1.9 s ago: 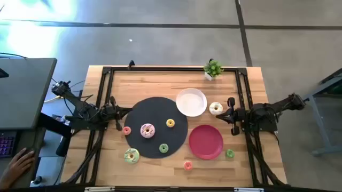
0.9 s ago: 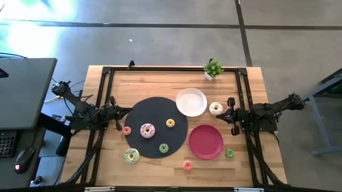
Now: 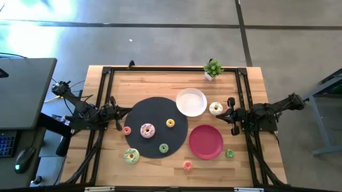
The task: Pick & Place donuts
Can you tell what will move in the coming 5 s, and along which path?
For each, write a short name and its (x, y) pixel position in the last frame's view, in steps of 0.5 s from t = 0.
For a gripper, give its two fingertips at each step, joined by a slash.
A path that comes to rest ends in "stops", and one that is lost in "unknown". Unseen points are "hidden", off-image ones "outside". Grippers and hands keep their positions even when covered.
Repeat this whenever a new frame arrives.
robot's left gripper: (132, 109)/(132, 109) (132, 109)/(132, 109) (132, 109)/(132, 109) (132, 109)/(132, 109) (132, 109)/(132, 109) (132, 108)/(132, 108) (133, 111)/(133, 111) (128, 102)/(130, 107) (124, 95)/(126, 101) (124, 93)/(126, 98) (122, 91)/(125, 96)
robot's right gripper: (216, 117)/(216, 117) (216, 117)/(216, 117) (216, 117)/(216, 117) (216, 117)/(216, 117) (216, 117)/(216, 117) (216, 117)/(216, 117) (216, 117)/(216, 117) (217, 115)/(217, 115) (220, 102)/(221, 99) (213, 109)/(215, 104) (214, 109)/(217, 103)

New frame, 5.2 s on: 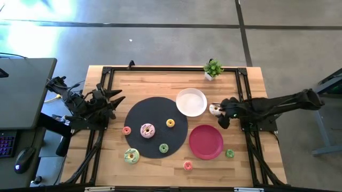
large white donut: (216, 108) (216, 108) (216, 108) (201, 95) (198, 95) (196, 95) (194, 95) hidden hidden hidden (194, 95)
large pink striped donut: (148, 131) (148, 131) (148, 131) (148, 131) (148, 131) (148, 131) (148, 131) (148, 131) (151, 128) (162, 119) (178, 101)
robot's left gripper: (122, 91)/(125, 96) (124, 94)/(127, 100) (125, 95)/(127, 101) (125, 96)/(127, 102) (126, 97)/(128, 103) (129, 102)/(130, 108) (138, 114)/(139, 119) (142, 121)/(144, 126) (146, 124)/(147, 128) (161, 114)/(161, 114) (178, 95)/(178, 96)
robot's right gripper: (216, 116)/(219, 110) (214, 115)/(217, 109) (213, 115)/(215, 112) (199, 100)/(200, 99) (196, 100)/(196, 99) (193, 100)/(195, 96) (191, 100)/(193, 94) (183, 105)/(185, 99) (183, 105)/(185, 99) (186, 103)/(187, 96) (198, 101)/(199, 95)

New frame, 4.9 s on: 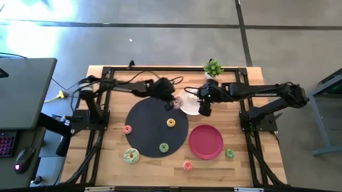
large pink striped donut: (176, 102) (183, 98) (186, 101) stops
robot's left gripper: (175, 98)/(175, 99) (183, 96)/(183, 96) (183, 96)/(184, 100) (181, 96)/(181, 101) (166, 88)/(166, 93) (152, 105)/(151, 110) (140, 135)/(137, 140) (138, 139)/(136, 145) (135, 145)/(132, 151) (134, 147)/(133, 153) (135, 149)/(134, 152)
robot's right gripper: (197, 101)/(199, 95) (198, 101)/(200, 94) (198, 101)/(200, 94) (198, 101)/(199, 95) (191, 107)/(192, 101) (187, 112)/(187, 106) stops

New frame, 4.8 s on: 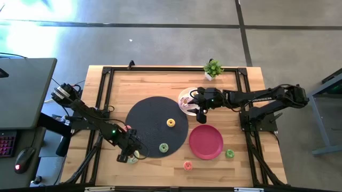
large white donut: (194, 95) (198, 91) (198, 91) (199, 91) (199, 91) (199, 91) (199, 91) (199, 91) (199, 89) stops
large pink striped donut: (186, 102) (190, 98) (190, 98) (190, 98) (190, 98) (190, 98) (190, 98) (190, 98) (190, 97) stops
large mint striped donut: (131, 156) (139, 150) (160, 129) (181, 108) (191, 99) (192, 99) (195, 100) (200, 102) stops
white plate: (193, 101) (197, 98) (197, 98) (197, 98) (197, 98) (197, 98) (197, 98) (197, 98) (197, 96) stops
robot's left gripper: (135, 147)/(133, 153) (141, 144)/(141, 145) (172, 107)/(172, 108) (186, 94)/(186, 95) (190, 96)/(190, 96) (190, 95)/(191, 96) (191, 94)/(191, 96) (188, 93)/(189, 96) (174, 83)/(175, 86) (160, 81)/(160, 85) (158, 85)/(158, 89)
robot's right gripper: (187, 110)/(188, 104) (188, 111)/(189, 105) (202, 113)/(203, 107) (202, 104)/(200, 97) (196, 106)/(193, 101) (194, 105)/(193, 103) (195, 105)/(194, 104) (202, 101)/(202, 100) (201, 100)/(201, 99) (201, 100)/(201, 98) (200, 106)/(202, 100)

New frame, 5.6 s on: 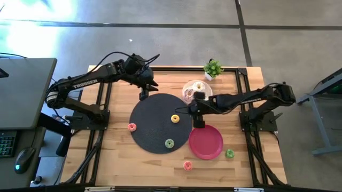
small yellow donut: (175, 118) (175, 118) (175, 118) (175, 118) (184, 123) (197, 128) (202, 131) stops
robot's left gripper: (158, 86)/(158, 90) (149, 91)/(148, 95) (145, 91)/(146, 95) (147, 91)/(147, 95) stops
robot's right gripper: (190, 115)/(190, 108) (179, 124)/(178, 117) (175, 126)/(175, 120) (174, 124)/(174, 121) (177, 121)/(177, 121) (198, 131)/(198, 131) (201, 133)/(201, 132) (201, 134)/(201, 131) (211, 142)/(211, 138) (230, 151)/(231, 148) (229, 153)/(231, 150)

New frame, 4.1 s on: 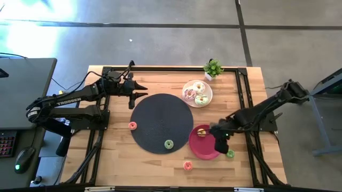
small green donut: (230, 154) hidden hidden hidden (212, 134) (211, 135) (211, 136) (209, 137) hidden hidden hidden
robot's right gripper: (216, 144)/(216, 141) (230, 152)/(232, 148) (228, 154)/(230, 151) (228, 156)/(229, 156) (208, 132)/(209, 131) (210, 133)/(210, 133) (210, 138)/(211, 133) (207, 141)/(207, 136) (199, 137)/(198, 130) (187, 152)/(184, 146) (184, 168)/(181, 162)

